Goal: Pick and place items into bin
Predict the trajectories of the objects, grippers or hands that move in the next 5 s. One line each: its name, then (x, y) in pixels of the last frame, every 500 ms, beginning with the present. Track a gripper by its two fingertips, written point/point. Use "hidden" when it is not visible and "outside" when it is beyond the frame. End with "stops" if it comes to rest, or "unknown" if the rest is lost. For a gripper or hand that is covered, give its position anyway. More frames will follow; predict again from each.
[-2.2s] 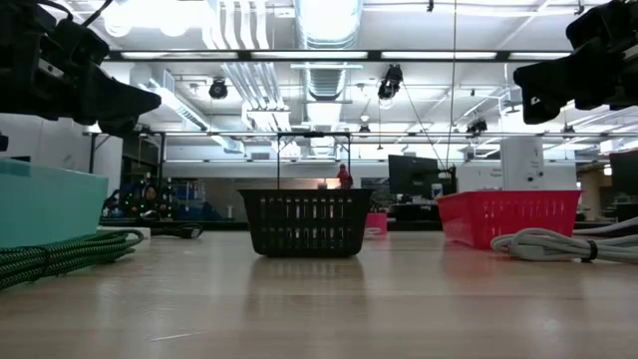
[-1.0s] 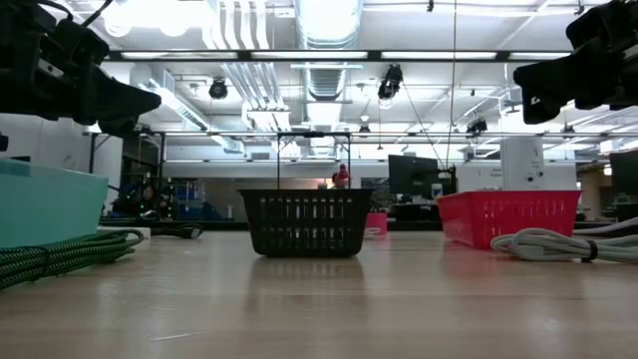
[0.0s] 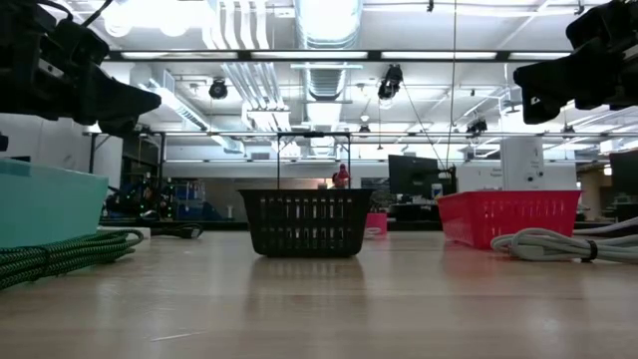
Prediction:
robot's left gripper: (159, 113)/(159, 113) (159, 113)/(159, 113) (160, 110)/(160, 110) (162, 114)/(162, 114) (180, 98)/(177, 95) (198, 67)/(192, 61) (205, 69)/(201, 63) (206, 70)/(201, 64) (206, 70)/(201, 65) (207, 74)/(202, 69) (209, 80)/(204, 75)
robot's right gripper: (514, 76)/(513, 76) (514, 76)/(513, 76) (514, 74)/(513, 75) (513, 75)/(512, 75) (497, 63)/(487, 71) (484, 32)/(473, 46) (455, 12)/(441, 33) (445, 12)/(429, 40) (499, 42)/(471, 74) (507, 135)/(490, 157) (608, 183)/(565, 193)

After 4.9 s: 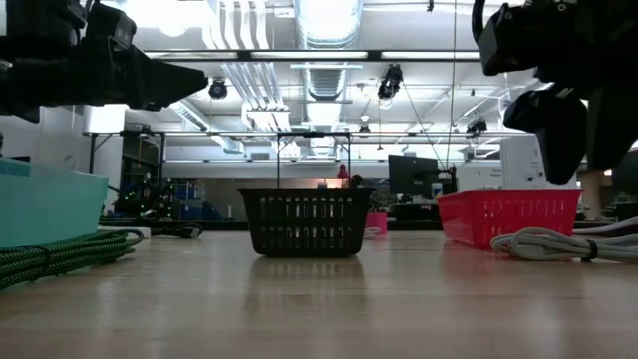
grey bundled cable: (572, 246) (572, 246) (572, 246) (572, 246) (570, 246) (507, 212) (404, 156) (301, 101) (296, 94) (291, 87) (290, 88)
robot's left gripper: (209, 80)/(204, 75) (209, 79)/(204, 74) (209, 80)/(204, 75) (209, 80)/(204, 75) (209, 80)/(204, 75) (209, 80)/(204, 75) (209, 80)/(204, 75) (210, 79)/(204, 75) (208, 73)/(195, 67) (237, 65)/(226, 58) (296, 90)/(290, 85)
robot's right gripper: (598, 174)/(560, 187) outside/(592, 237) outside/(597, 254) (632, 262)/(608, 256) (618, 258)/(616, 257) (564, 229)/(563, 229) (427, 165)/(426, 165) (307, 122)/(307, 122) (289, 109)/(289, 109) (288, 104)/(288, 104) (290, 110)/(290, 110)

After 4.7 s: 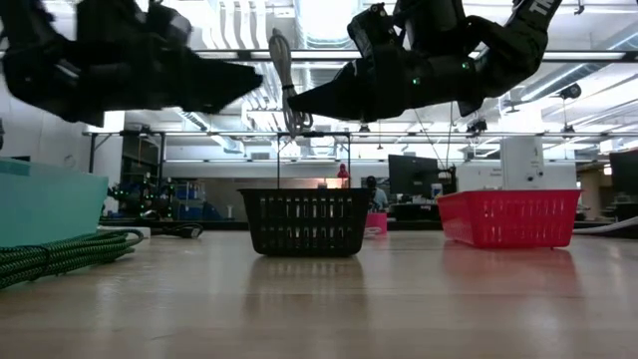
grey bundled cable: (289, 85) (291, 90) (293, 94) (293, 93) (293, 91) (272, 85) (219, 71) (158, 69) (92, 86) (29, 144) (12, 155)
robot's left gripper: (266, 80)/(258, 75) (295, 84)/(286, 78) (290, 73)/(278, 67) (304, 79)/(293, 72) (311, 82)/(305, 78) (301, 81)/(300, 80) (254, 57)/(252, 55) (171, 34)/(168, 30) (103, 90)/(102, 87) outside outside
robot's right gripper: (288, 104)/(288, 104) (290, 113)/(290, 113) (290, 113)/(290, 113) (289, 108)/(289, 108) (289, 109)/(289, 109) (295, 124)/(294, 124) (314, 129)/(319, 127) stops

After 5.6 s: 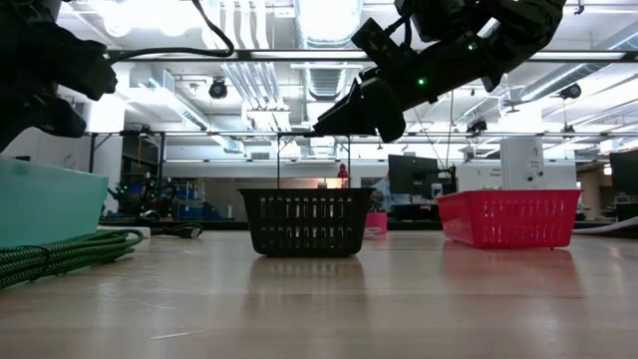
robot's left gripper: outside outside outside (160, 131)/(144, 137) (189, 152)/(179, 156) (178, 200)/(169, 205) (186, 217)/(176, 223) (187, 221)/(176, 226) (187, 229)/(176, 234) (186, 229)/(176, 234) (182, 227)/(181, 227)

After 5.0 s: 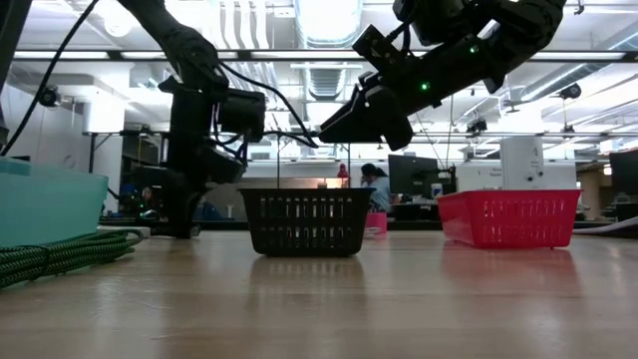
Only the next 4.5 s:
black bundled cable: (167, 230) (162, 203) (144, 169) (113, 147) (67, 133) (21, 116) (3, 108) hidden hidden hidden
robot's left gripper: (181, 228)/(180, 228) (183, 196)/(182, 197) (164, 163)/(163, 163) (137, 144)/(136, 143) (94, 131)/(92, 130) (29, 114)/(25, 112) outside outside outside outside

